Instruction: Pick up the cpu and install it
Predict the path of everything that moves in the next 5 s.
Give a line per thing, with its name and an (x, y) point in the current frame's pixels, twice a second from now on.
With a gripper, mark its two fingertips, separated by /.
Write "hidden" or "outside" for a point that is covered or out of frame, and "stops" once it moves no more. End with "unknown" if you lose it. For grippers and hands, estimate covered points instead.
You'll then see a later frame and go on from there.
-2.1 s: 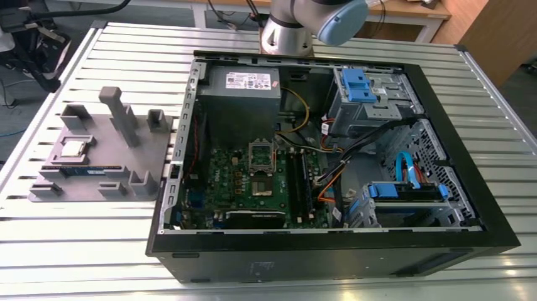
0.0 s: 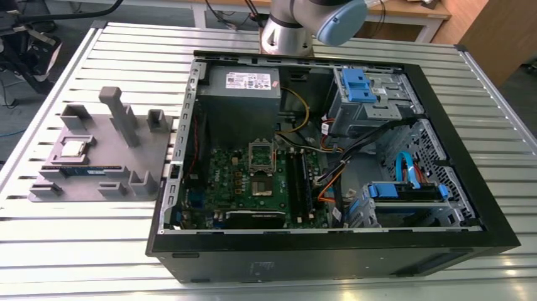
gripper: (53, 100)/(53, 100) (52, 100)/(51, 100) (51, 100)/(51, 100) (49, 101)/(49, 101) (45, 102)/(44, 102) (46, 105)/(46, 105) (49, 109)/(48, 109) (51, 113)/(50, 113) (52, 116)/(52, 116) (54, 118)/(54, 118) (55, 119)/(54, 119)

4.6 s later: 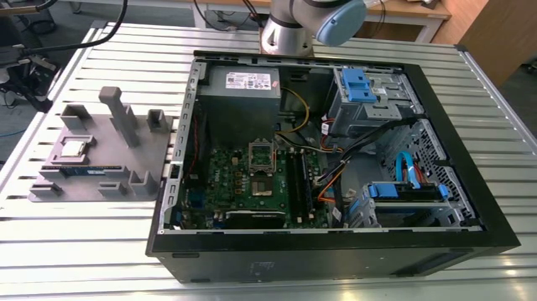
gripper: (54, 118)/(54, 118) (55, 119)/(54, 119) (55, 120)/(55, 120) (56, 121)/(56, 121) (56, 121)/(56, 121) (58, 123)/(57, 123) (60, 126)/(60, 126) (62, 132)/(61, 132) (64, 136)/(63, 136) stops

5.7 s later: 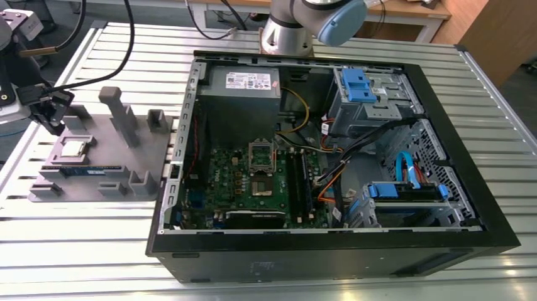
gripper: (67, 140)/(66, 140) (67, 140)/(67, 140) (67, 140)/(67, 140) (68, 142)/(68, 142) (70, 144)/(70, 144) (71, 145)/(71, 145) (72, 146)/(72, 146) (74, 148)/(73, 148) stops

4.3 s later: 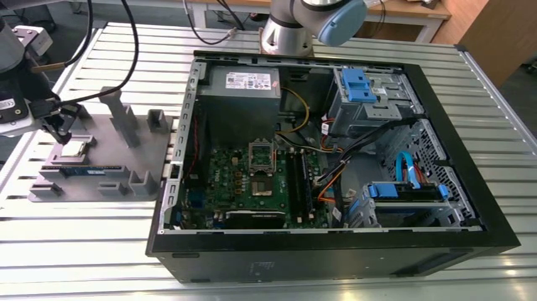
gripper: (74, 149)/(74, 149) (75, 150)/(75, 150) (76, 151)/(76, 151) (77, 151)/(77, 151) (78, 152)/(77, 152) (78, 152)/(78, 152) (78, 153)/(78, 152) (78, 153)/(78, 153) (80, 153)/(76, 153) (85, 153)/(71, 152) (90, 153)/(64, 151)

